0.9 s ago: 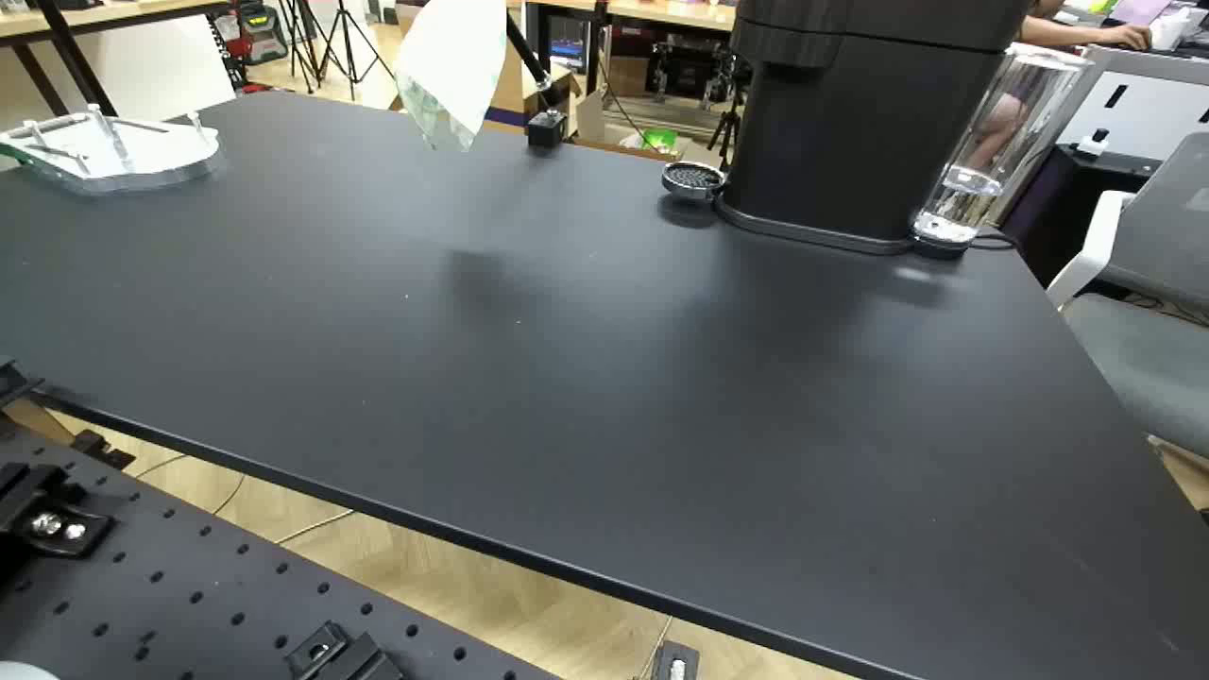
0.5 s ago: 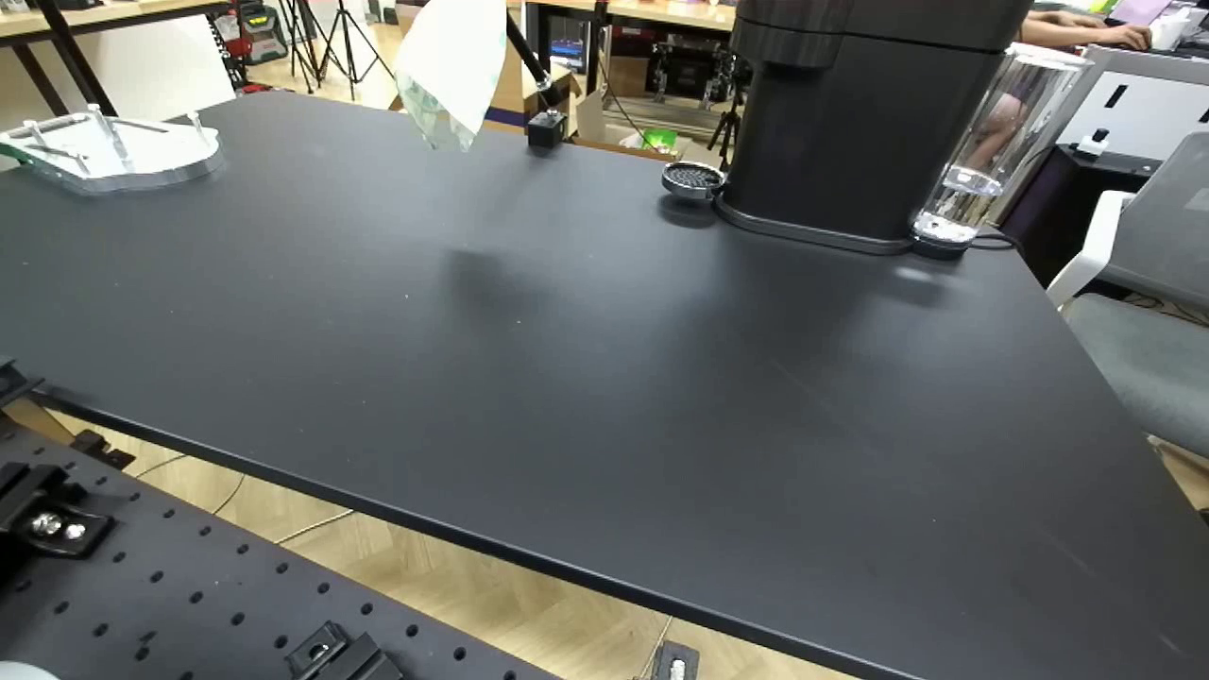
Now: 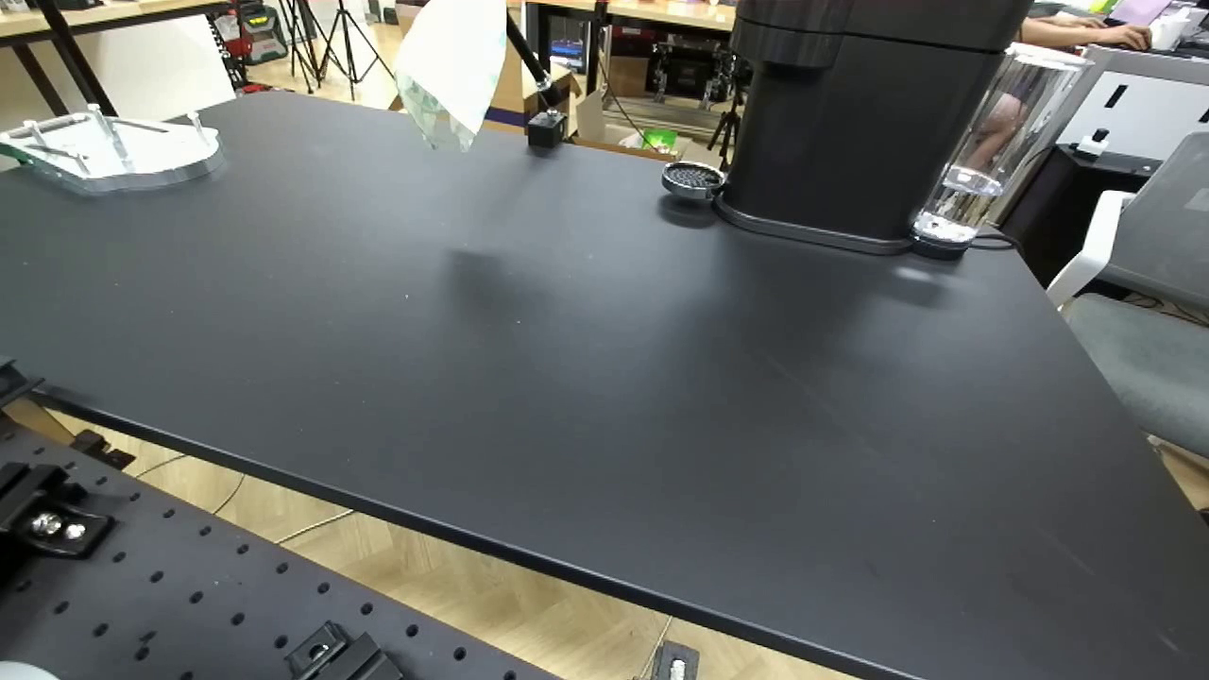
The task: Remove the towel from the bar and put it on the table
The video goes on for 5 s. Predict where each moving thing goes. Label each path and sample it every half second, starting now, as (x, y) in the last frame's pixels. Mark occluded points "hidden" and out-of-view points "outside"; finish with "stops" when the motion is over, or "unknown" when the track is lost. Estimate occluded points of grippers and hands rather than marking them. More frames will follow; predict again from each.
white towel with green pattern: (451, 64) (451, 64) (451, 64) (451, 64) (451, 64) (451, 64) (451, 64) (469, 34) (560, 100) (570, 170) (567, 240)

